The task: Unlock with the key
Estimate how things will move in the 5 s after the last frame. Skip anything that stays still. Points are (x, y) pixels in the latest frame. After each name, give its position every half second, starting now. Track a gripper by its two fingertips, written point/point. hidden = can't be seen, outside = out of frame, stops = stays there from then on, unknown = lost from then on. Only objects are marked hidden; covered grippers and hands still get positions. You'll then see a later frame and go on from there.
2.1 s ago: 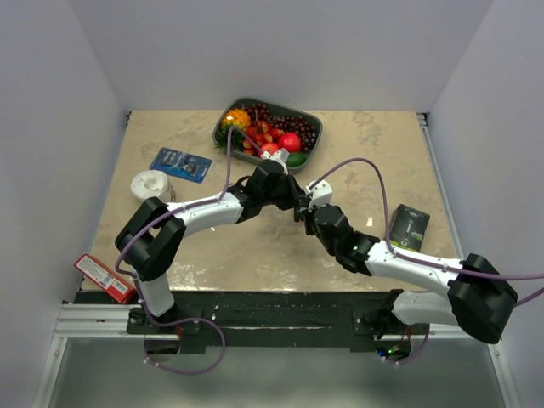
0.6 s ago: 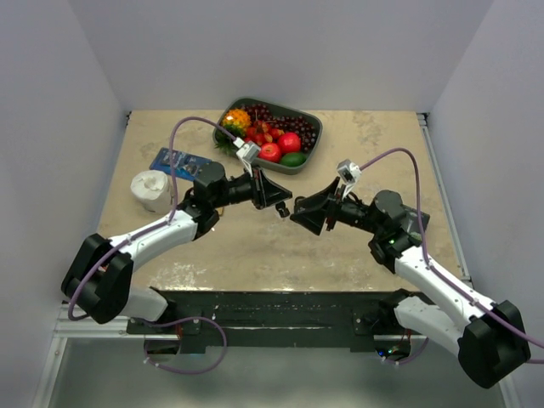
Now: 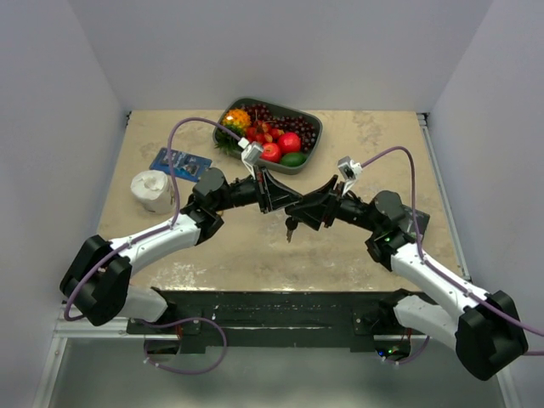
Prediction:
bunch of black-headed keys: (291, 223) (292, 222) (292, 231) (292, 247) (296, 258) stops
robot's left gripper: (302, 197)/(302, 197) (303, 198)/(303, 198) (304, 199)/(304, 199) (278, 172)/(295, 184) (258, 193)/(278, 198) (257, 238)/(279, 249) (263, 247)/(285, 264) (264, 240)/(287, 257) (256, 231)/(280, 245) (259, 222)/(283, 233) (245, 213)/(270, 216)
robot's right gripper: (289, 211)/(293, 201) (287, 210)/(289, 204) (287, 210)/(288, 207) (298, 203)/(298, 203) (312, 211)/(313, 211) (309, 221)/(315, 219) (307, 220)/(316, 217) (306, 220)/(316, 216) (306, 220)/(316, 216) (299, 231)/(309, 227) (283, 242)/(292, 237)

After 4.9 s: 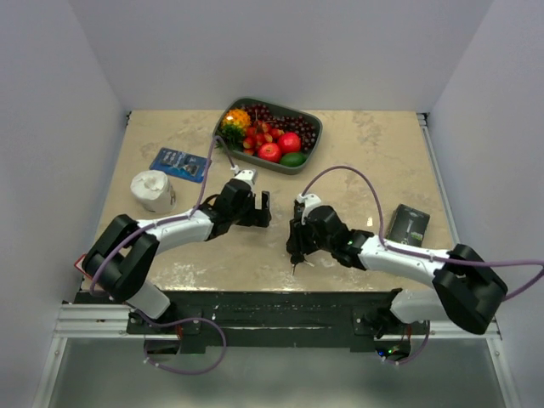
bunch of black-headed keys: (296, 258) (296, 258) (296, 258) (296, 257) hidden hidden hidden hidden (291, 225) (283, 221) (283, 226)
robot's left gripper: (245, 214)/(270, 217) (245, 214)/(270, 216) (246, 214)/(271, 216) (248, 213)/(272, 215) (264, 213)/(284, 213) (280, 221)/(295, 217) (294, 223)/(299, 221) (298, 223)/(298, 223) (293, 216)/(293, 216) (285, 210)/(285, 210) (287, 216)/(287, 216)
robot's right gripper: (288, 244)/(297, 240) (282, 246)/(293, 241) (284, 248)/(294, 243) (289, 248)/(295, 245) (288, 237)/(295, 235) (291, 230)/(298, 228) (291, 229)/(298, 227) (291, 230)/(298, 228) (285, 229)/(303, 224) (294, 221)/(305, 215) (286, 228)/(291, 221)

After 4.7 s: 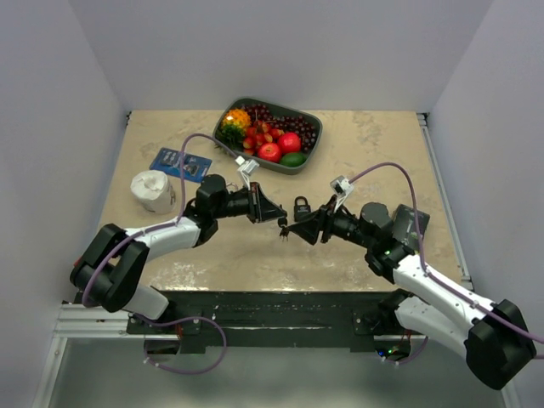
bunch of black-headed keys: (283, 224) (284, 226) (284, 229) (285, 232) (289, 229) (314, 209) (336, 195) (344, 194) (344, 196) (342, 198) (337, 205)
robot's left gripper: (286, 213)/(286, 213) (287, 218)/(287, 218) (288, 217)/(288, 217) (290, 219)/(290, 219) (291, 214)/(293, 223) (284, 199)/(303, 211) (282, 213)/(307, 219) (287, 214)/(312, 220) (291, 210)/(316, 216) (292, 209)/(310, 214) (292, 211)/(308, 213)
robot's right gripper: (290, 227)/(298, 219) (285, 229)/(290, 221) (283, 230)/(286, 224) (283, 228)/(284, 227) (285, 227)/(285, 226) (314, 205)/(314, 205) (341, 191)/(341, 191) (344, 191)/(345, 191) (344, 197)/(344, 197) (343, 197)/(343, 197) (340, 200)/(341, 200)

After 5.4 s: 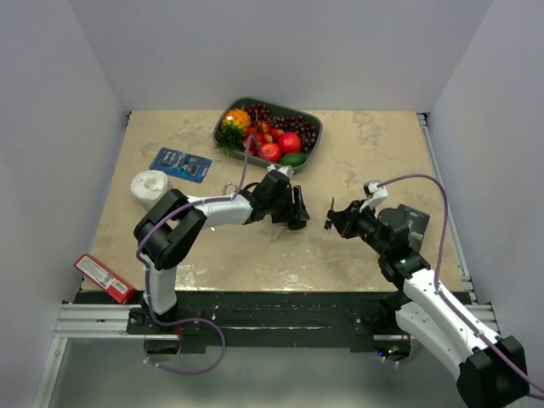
bunch of black-headed keys: (330, 215) (310, 230) (296, 241) (293, 237) (293, 240) (291, 240) (290, 238) (290, 236) (294, 235) (297, 235) (299, 235)
black padlock: (298, 217) (293, 212) (289, 207) (288, 207) (289, 207) (289, 207) (289, 206) (289, 203) (291, 206) (294, 206) (287, 202)
robot's left gripper: (293, 219)/(308, 217) (288, 213)/(301, 209) (285, 211)/(299, 208) (284, 209)/(298, 208) (284, 209)/(298, 208) (284, 210)/(298, 209) (285, 209)/(299, 208) (284, 207)/(298, 206) (286, 207)/(300, 207) (288, 207)/(302, 207) (277, 205)/(291, 205)
robot's right gripper: (329, 214)/(329, 214) (296, 240)/(296, 240) (292, 240)/(292, 240) (292, 235)/(293, 235) (291, 236)/(291, 236) (287, 235)/(287, 235) (288, 233)/(289, 233) (288, 230)/(288, 230) (296, 226)/(296, 226) (297, 227)/(298, 227) (297, 230)/(297, 230)

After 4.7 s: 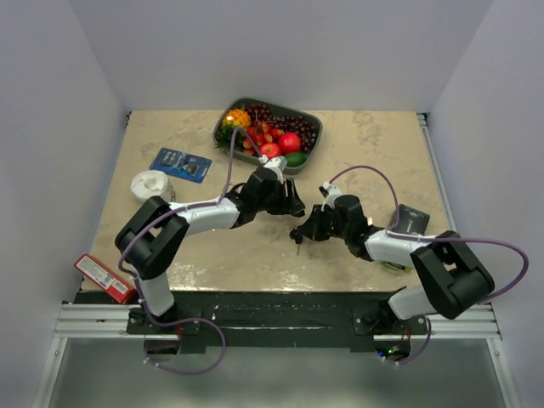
black padlock: (295, 205) (280, 200) (274, 196) (273, 197) (274, 200) (277, 201) (284, 205) (290, 211) (288, 211) stops
robot's left gripper: (289, 206)/(303, 205) (270, 202)/(285, 202) (266, 196)/(281, 199) (266, 197)/(281, 201) (264, 200)/(283, 204) (268, 202)/(283, 205) (279, 212)/(292, 209) (286, 220)/(295, 214) (284, 215)/(295, 209) stops
robot's right gripper: (298, 230)/(299, 230) (299, 231)/(299, 231) (300, 233)/(301, 233) (301, 233)/(301, 233) (301, 233)/(302, 233) (302, 232)/(302, 232) (298, 239)/(298, 239) (292, 237)/(292, 237) stops

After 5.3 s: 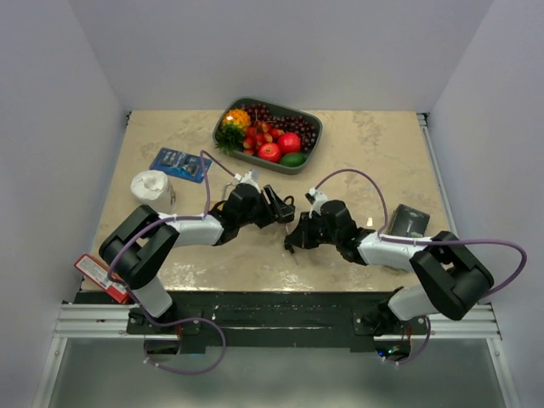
bunch of black-headed keys: (290, 241) (288, 238) (287, 236) (288, 234) (289, 233) (290, 232) (291, 231) (295, 229) stops
black padlock: (286, 210) (287, 208) (287, 207) (289, 204) (289, 204) (289, 204) (290, 204) (294, 206) stops
robot's left gripper: (281, 216)/(293, 210) (281, 215)/(293, 209) (281, 213)/(293, 207) (283, 211)/(294, 205) (284, 209)/(296, 204) (284, 211)/(297, 207) (287, 214)/(299, 210) (290, 215)/(303, 211) (293, 215)/(304, 213) (295, 212)/(306, 212) (296, 211)/(306, 214)
robot's right gripper: (288, 239)/(288, 239) (285, 235)/(286, 235) (287, 231)/(287, 231) (289, 229)/(289, 229) (290, 227)/(290, 227) (291, 227)/(291, 227) (292, 223)/(293, 223) (296, 223)/(296, 223) stops

